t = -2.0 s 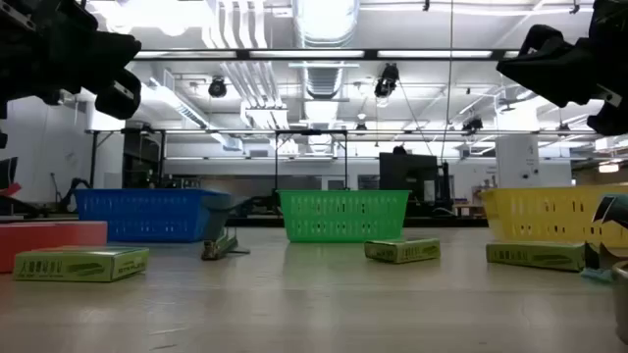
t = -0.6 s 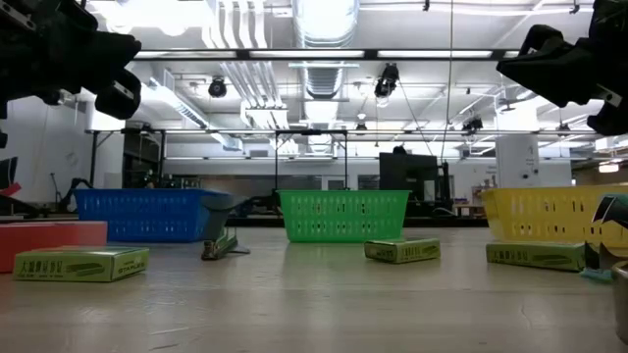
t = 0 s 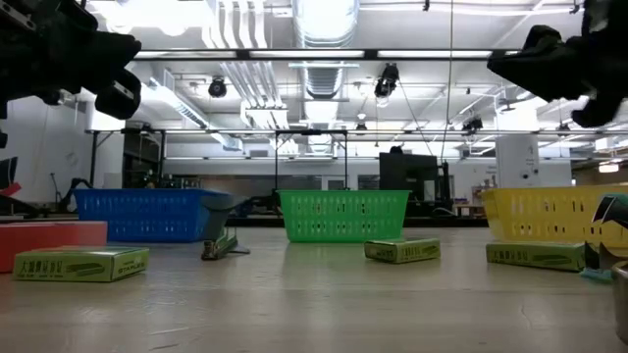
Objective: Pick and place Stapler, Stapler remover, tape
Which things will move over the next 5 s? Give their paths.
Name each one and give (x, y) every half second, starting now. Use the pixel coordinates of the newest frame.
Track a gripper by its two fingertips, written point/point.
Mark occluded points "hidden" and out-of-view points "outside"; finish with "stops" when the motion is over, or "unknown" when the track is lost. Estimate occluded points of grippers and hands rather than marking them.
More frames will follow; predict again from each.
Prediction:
robot's right gripper: (488, 64)/(486, 63) (481, 59)/(480, 60) (486, 45)/(484, 49) (486, 49)/(484, 55) (482, 23)/(469, 77) (620, 36)/(618, 107) outside outside outside outside outside

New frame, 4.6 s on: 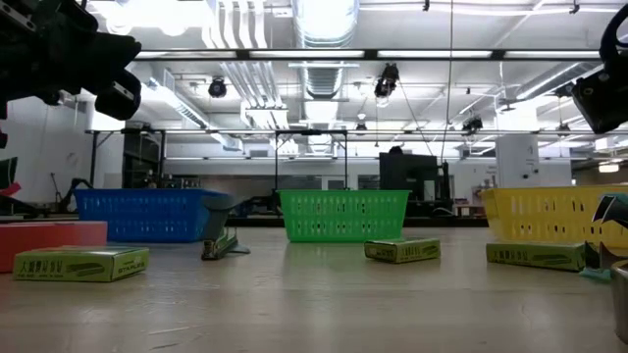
red tape roll: hidden hidden hidden hidden hidden hidden hidden hidden (617, 39) (612, 49) (611, 91)
robot's right gripper: outside outside outside outside outside outside outside outside outside/(611, 62) outside/(624, 75) (608, 88)/outside

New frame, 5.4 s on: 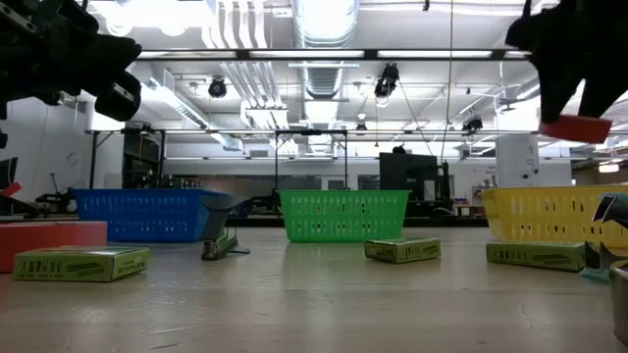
red tape roll: (575, 128) (580, 167) (592, 193) (586, 217) (583, 231) stops
robot's right gripper: (550, 125)/(581, 128) (557, 165)/(588, 169) (577, 191)/(606, 193) (580, 193)/(620, 197) (581, 100)/(618, 138) outside outside outside outside outside outside

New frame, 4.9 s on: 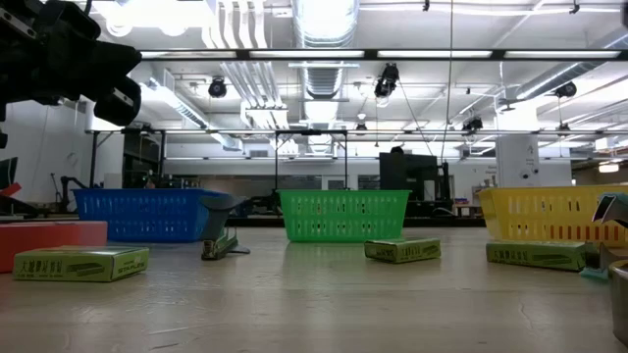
black tape roll: hidden hidden hidden hidden (575, 207) (567, 207) (560, 207) stops
robot's right gripper: outside outside (564, 121)/(585, 127) (570, 179)/(595, 182) (558, 196)/(586, 200) (550, 200)/(579, 207) (524, 156)/(552, 174) (513, 99)/(537, 127) (523, 79)/(538, 121) (626, 98)/(608, 141) outside

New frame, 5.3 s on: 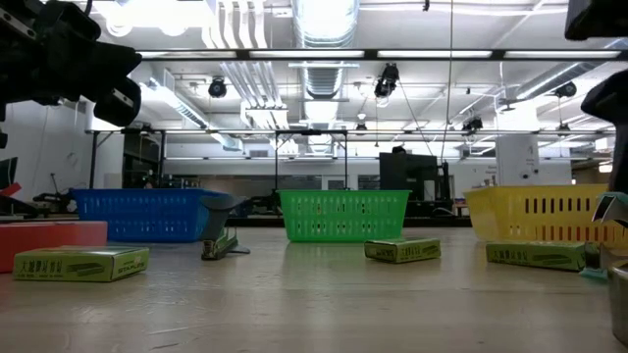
teal stapler: (610, 238) (608, 230) (607, 221) (594, 188) (543, 113) (455, 74) (392, 114) (373, 167) (365, 204) (364, 217) (364, 220)
robot's right gripper: outside/(622, 211) outside outside outside/(618, 196) (555, 110)/(550, 115) (453, 72)/(453, 76) (383, 118)/(385, 119) (364, 168)/(367, 169) (367, 196)/(370, 197) (361, 190)/(367, 192) (313, 90)/(318, 101)

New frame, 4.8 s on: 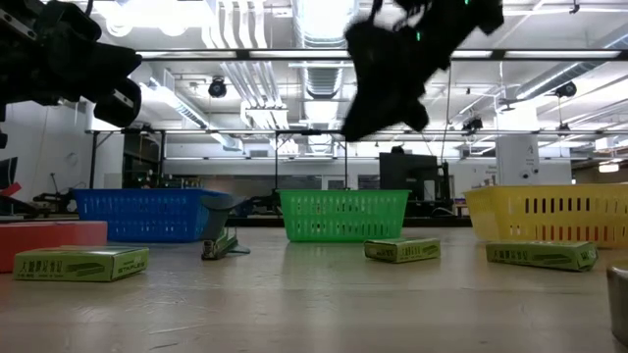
grey stapler: (222, 228) (222, 228) (222, 228) (221, 228) (219, 227) (218, 225) (241, 203) (280, 167) (313, 144) (315, 171) (318, 198)
robot's right gripper: (340, 132)/(346, 138) (273, 71)/(283, 93) (221, 138)/(254, 181) (222, 185)/(254, 216) (227, 190)/(242, 205) (234, 197)/(234, 197) (241, 145)/(241, 145) (304, 96)/(304, 96) (317, 122)/(317, 122) (322, 173)/(322, 173) (324, 191)/(324, 191)

